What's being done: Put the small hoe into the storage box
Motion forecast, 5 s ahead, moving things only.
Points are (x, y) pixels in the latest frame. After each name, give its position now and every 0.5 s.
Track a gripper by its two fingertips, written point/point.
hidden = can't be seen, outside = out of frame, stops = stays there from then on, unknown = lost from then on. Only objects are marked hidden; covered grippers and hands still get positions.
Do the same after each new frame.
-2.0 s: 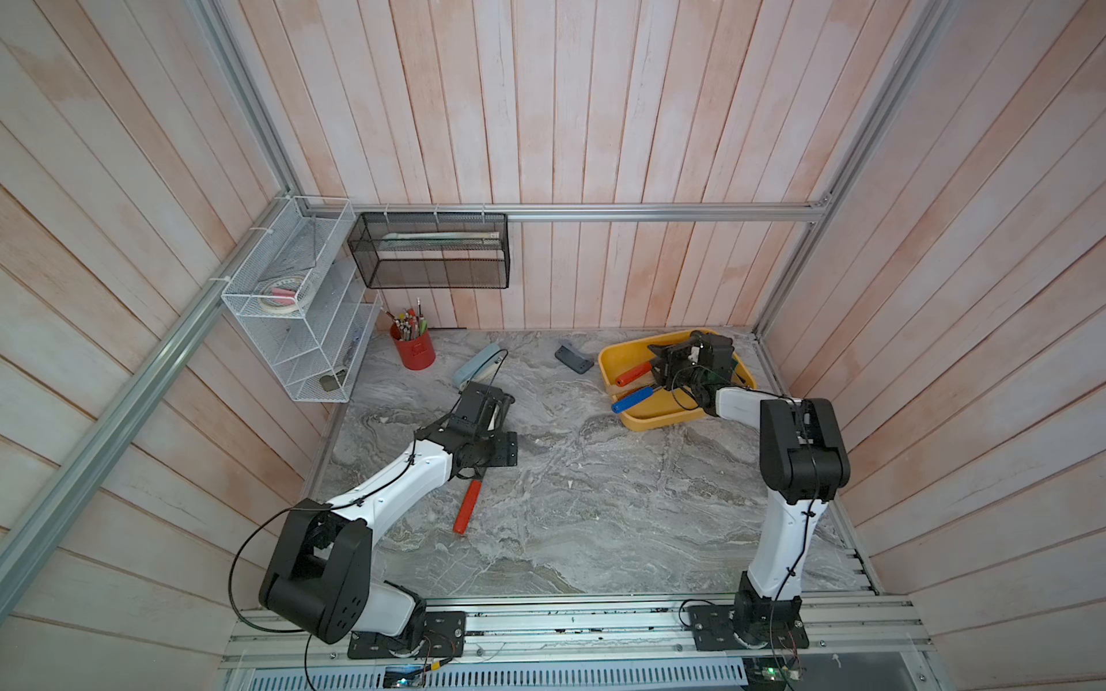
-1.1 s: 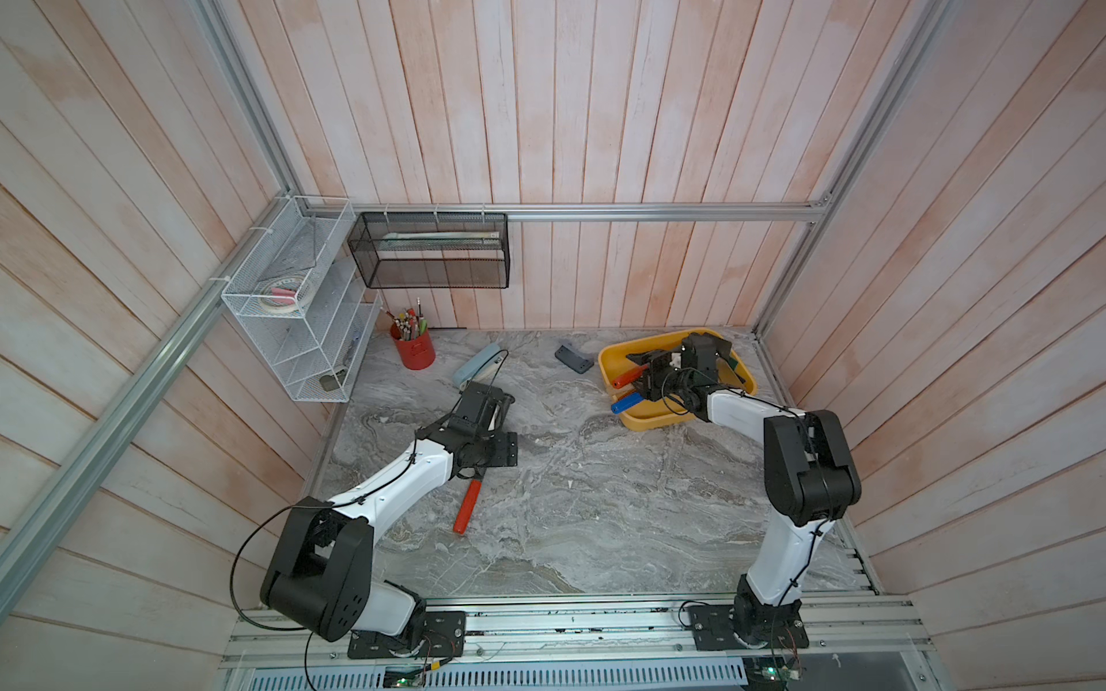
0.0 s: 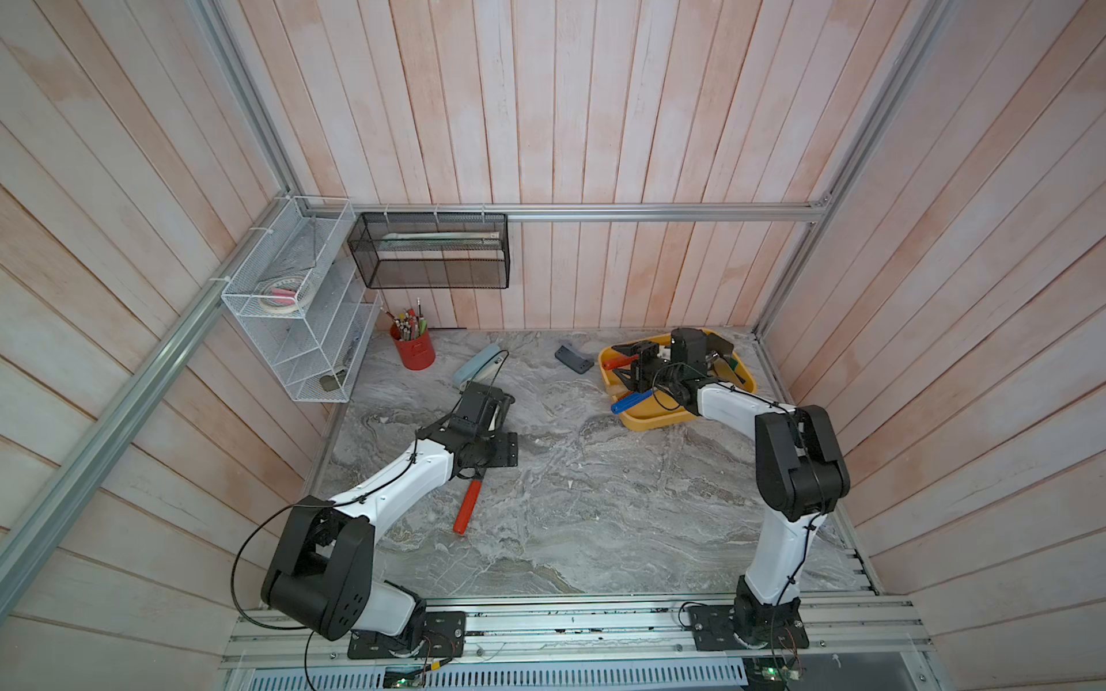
grey hoe with red handle: (484, 454) (484, 454) (484, 454) (484, 454) (484, 454) (484, 454) (485, 455) (489, 457) (492, 459) (499, 454) (508, 448)
robot's left gripper: (482, 452)/(517, 451) (482, 455)/(517, 454) (480, 458)/(514, 456) (476, 457)/(509, 454) (478, 454)/(510, 452) (483, 451)/(513, 450) (484, 453)/(509, 452) (488, 450)/(504, 449) (494, 453)/(502, 453) (498, 452)/(506, 452) (507, 439)/(516, 440)
robot's right gripper: (613, 348)/(613, 369) (608, 351)/(606, 372) (606, 349)/(605, 369) (606, 351)/(610, 368) (620, 348)/(632, 359) (631, 369)/(647, 377) (627, 372)/(642, 379) (626, 375)/(641, 383) (621, 381)/(635, 389) (603, 380)/(615, 389) (572, 396)/(582, 406)

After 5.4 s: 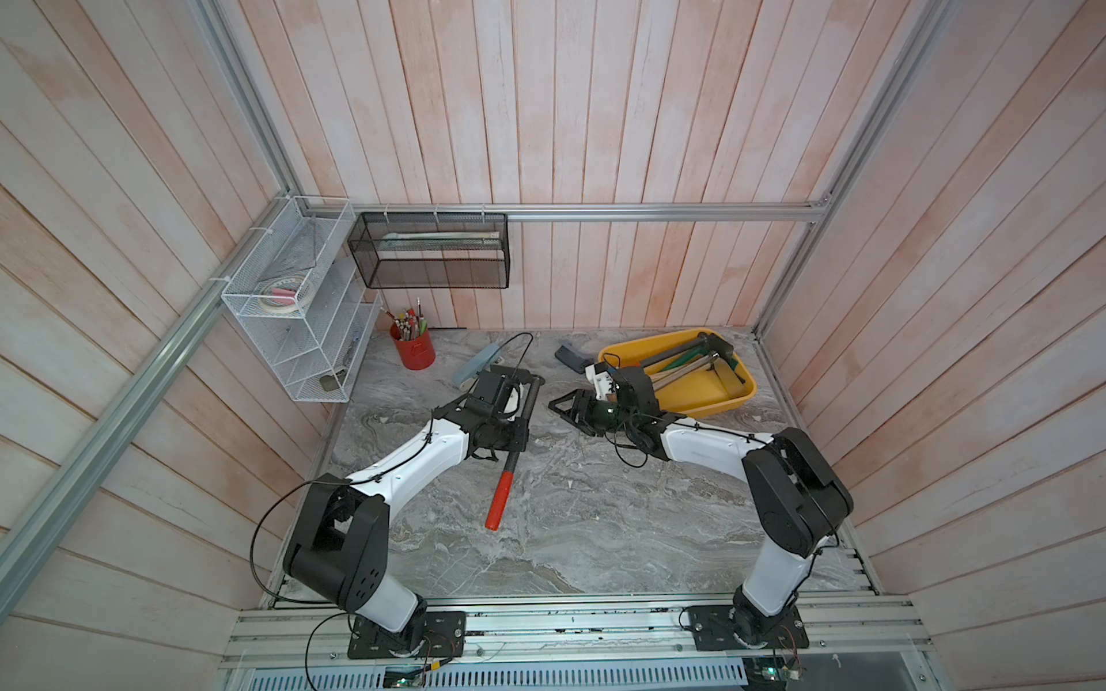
grey hoe with red handle: (515, 442) (525, 439) (531, 435) (538, 435) (567, 418) (601, 397) (626, 392) (650, 386) (674, 380) (684, 381) (689, 385)
robot's left gripper: (518, 436)/(527, 437) (531, 434)/(539, 435) (536, 429)/(544, 430) (530, 417)/(546, 419) (527, 412)/(544, 413) (517, 418)/(536, 419) (515, 420)/(535, 421) (509, 424)/(531, 424) stops
robot's right gripper: (549, 405)/(560, 415) (529, 404)/(540, 413) (528, 403)/(533, 407) (534, 404)/(538, 408) (558, 393)/(563, 398) (607, 374)/(610, 380) (644, 368)/(646, 375) (671, 367)/(671, 374) (686, 367)/(685, 374) (699, 370)/(698, 378) (705, 376)/(703, 383)

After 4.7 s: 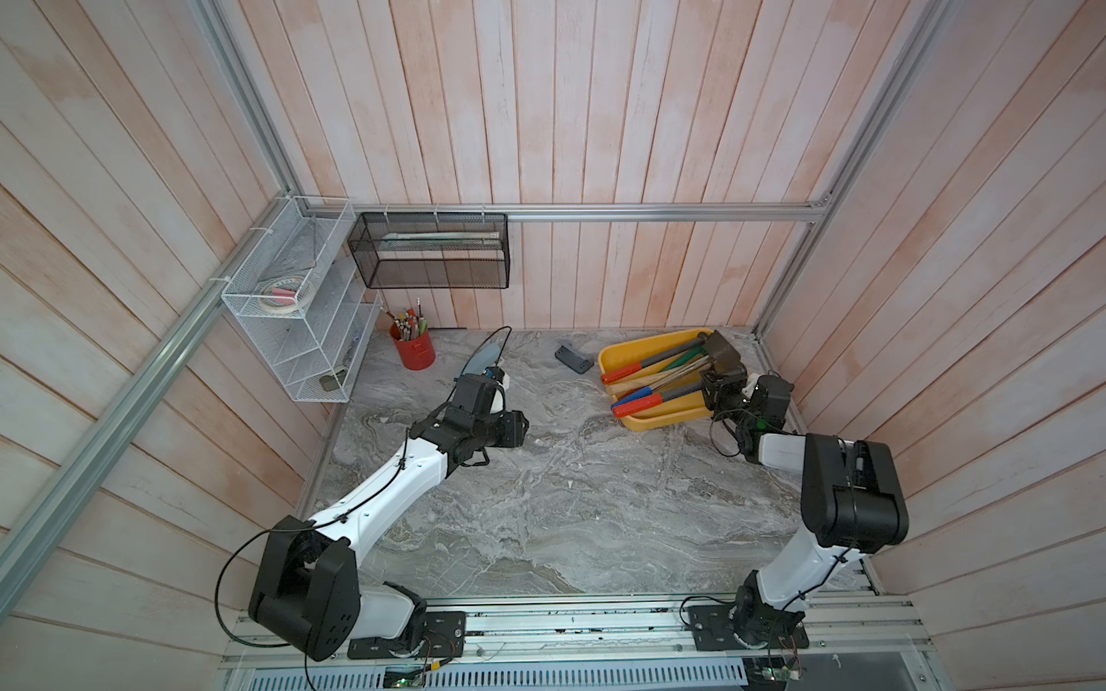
robot's left gripper: (506, 425)/(528, 425) (505, 425)/(528, 425) (505, 426)/(527, 426) (504, 428)/(527, 429) (504, 428)/(527, 429) (505, 428)/(527, 429) (503, 429)/(526, 430) (498, 431)/(524, 432) (462, 426)/(504, 427) (417, 427)/(459, 426) (401, 420)/(443, 416)
robot's right gripper: (702, 372)/(701, 380) (705, 378)/(703, 386) (705, 377)/(704, 385) (706, 374)/(703, 388) (706, 374)/(703, 392) (705, 379)/(703, 398) (707, 386)/(708, 405) (711, 383)/(715, 403) (734, 362)/(751, 381) (728, 387)/(756, 401) (731, 397)/(765, 406)

